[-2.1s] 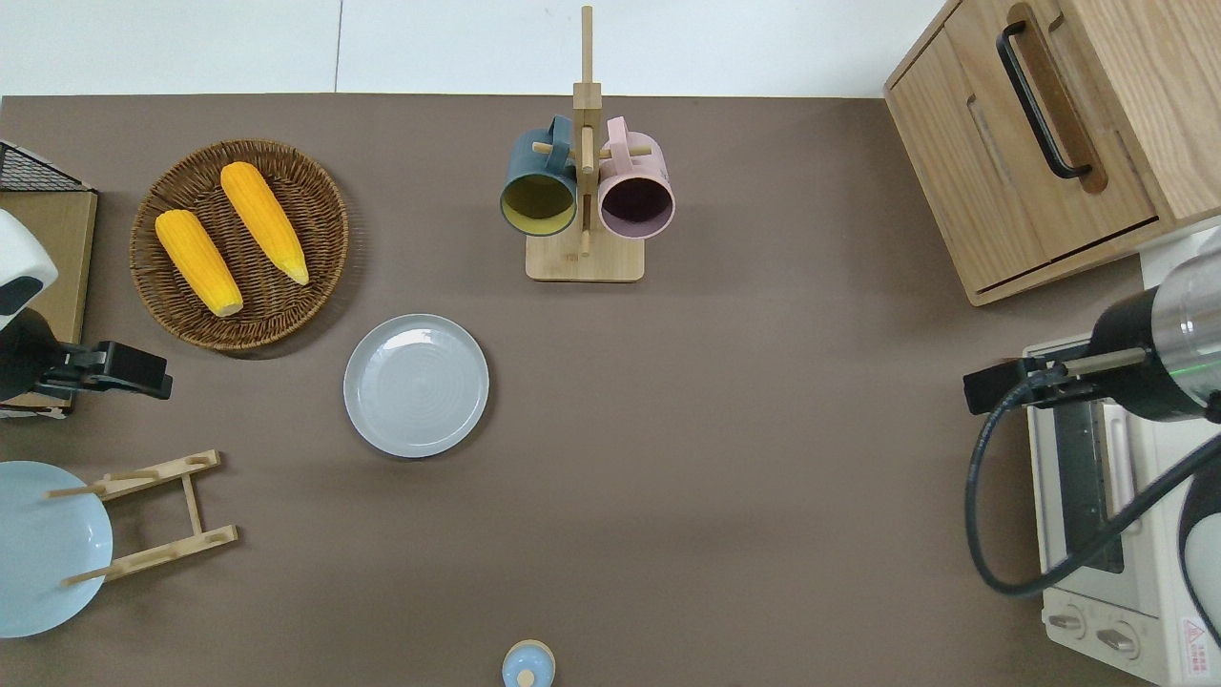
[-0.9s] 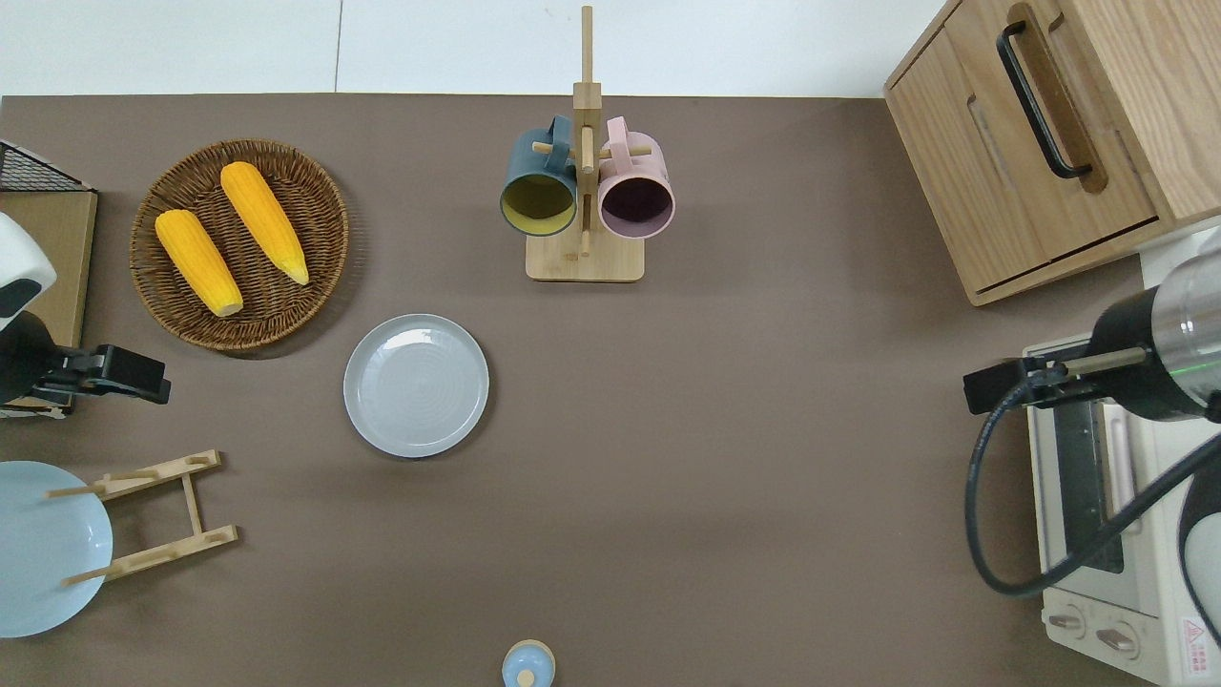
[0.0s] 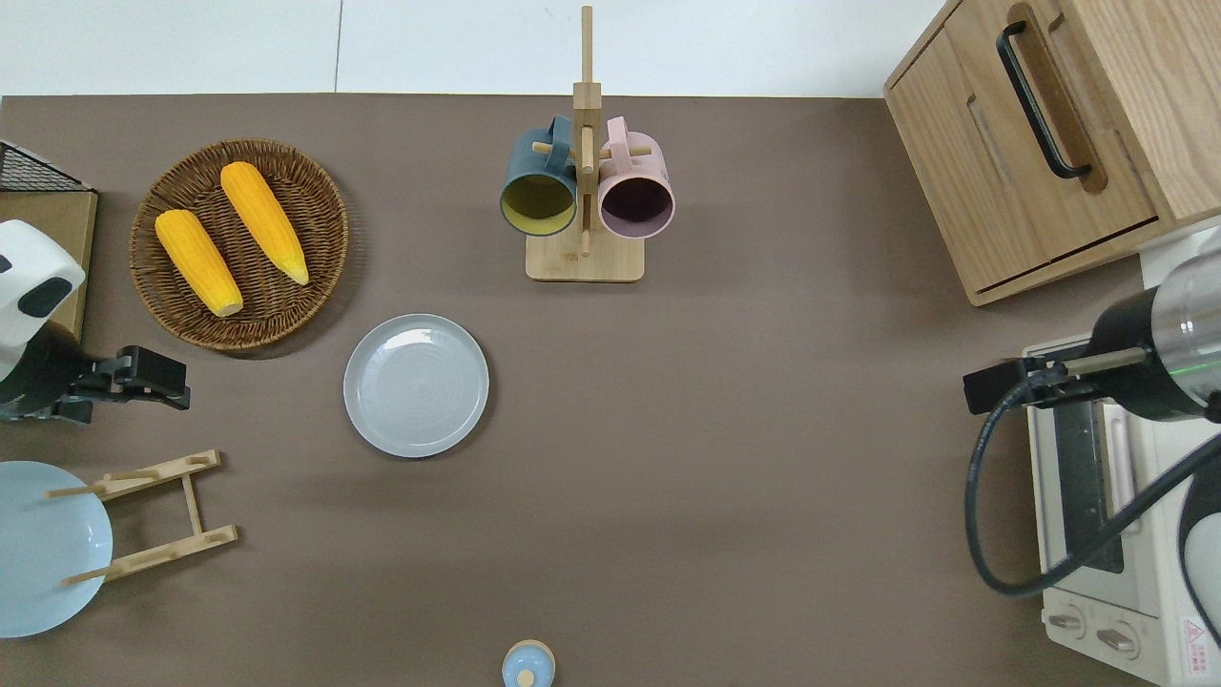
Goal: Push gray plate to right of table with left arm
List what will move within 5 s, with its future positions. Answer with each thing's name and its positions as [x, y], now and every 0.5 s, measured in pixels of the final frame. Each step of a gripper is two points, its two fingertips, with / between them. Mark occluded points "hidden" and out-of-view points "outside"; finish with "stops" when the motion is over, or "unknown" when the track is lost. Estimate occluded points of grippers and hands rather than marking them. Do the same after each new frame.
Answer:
gray plate: [416, 385] [416, 385] [416, 385] [416, 385] [416, 385] [416, 385] [416, 385] [416, 385] [418, 384] [422, 383] [444, 383]
robot's left gripper: [185, 402]/[93, 416] [236, 401]/[153, 426] [286, 400]/[209, 432] [321, 406]/[251, 441] [357, 405]/[293, 442] [373, 400]/[312, 436] [378, 403]/[320, 437] [379, 405]/[329, 436] [368, 418]/[357, 425] [366, 419]/[364, 420] [388, 419]/[386, 421]

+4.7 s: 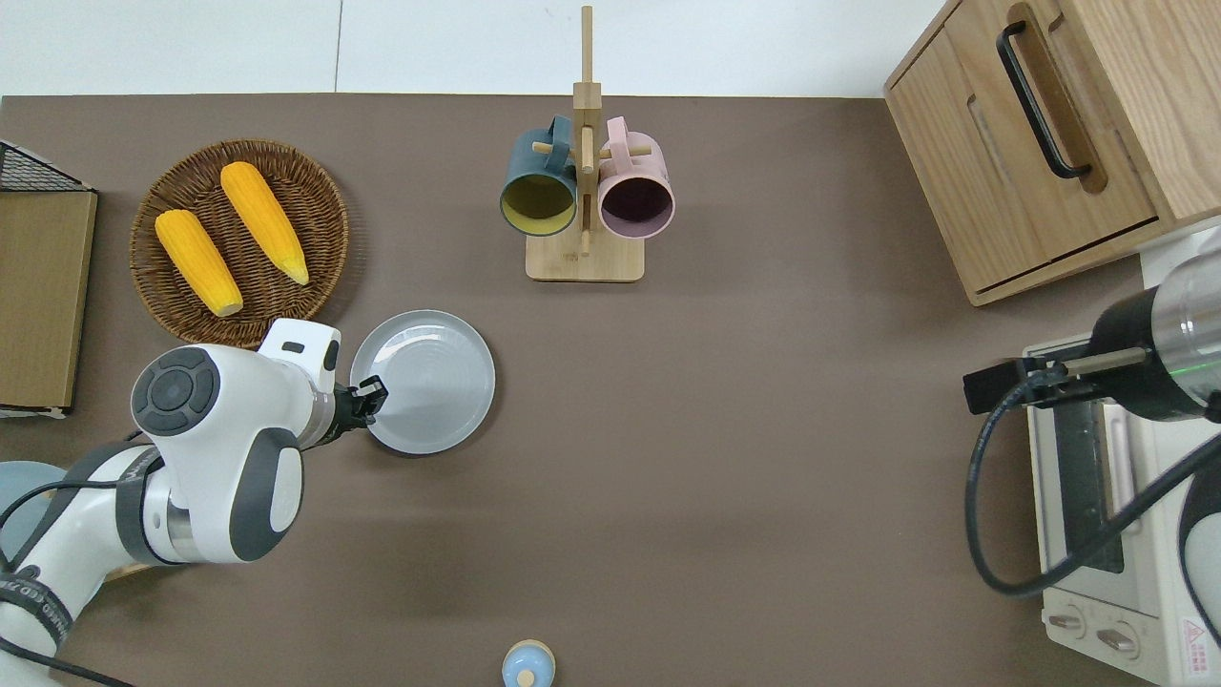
gray plate: [424, 382] [461, 384] [502, 392] [545, 402] [586, 408] [622, 411] [652, 413] [682, 415] [709, 418] [732, 422] [752, 425]
robot's left gripper: [370, 418]/[368, 420] [408, 423]/[406, 424] [452, 434]/[450, 436] [500, 448]/[498, 450] [541, 454]/[539, 456] [578, 462]/[577, 464] [616, 468]/[614, 469] [645, 470]/[644, 472] [667, 468]/[665, 470] [693, 480]/[692, 482] [717, 479]/[715, 481]

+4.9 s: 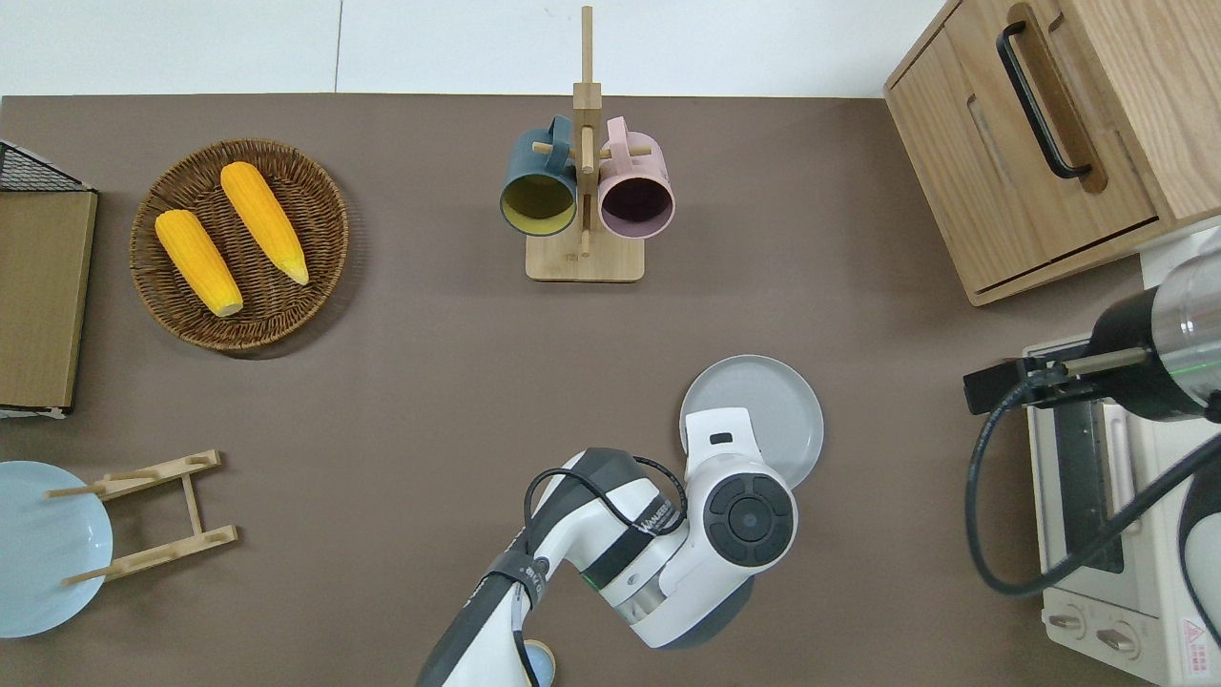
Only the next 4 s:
robot's left gripper: [713, 481]/[712, 483] [723, 476]/[722, 478] [734, 465]/[709, 497] [737, 458]/[695, 509] [693, 428]/[645, 477] [589, 394]/[525, 440] [401, 367]/[312, 402] [255, 361]/[155, 385] [176, 383]/[69, 397]

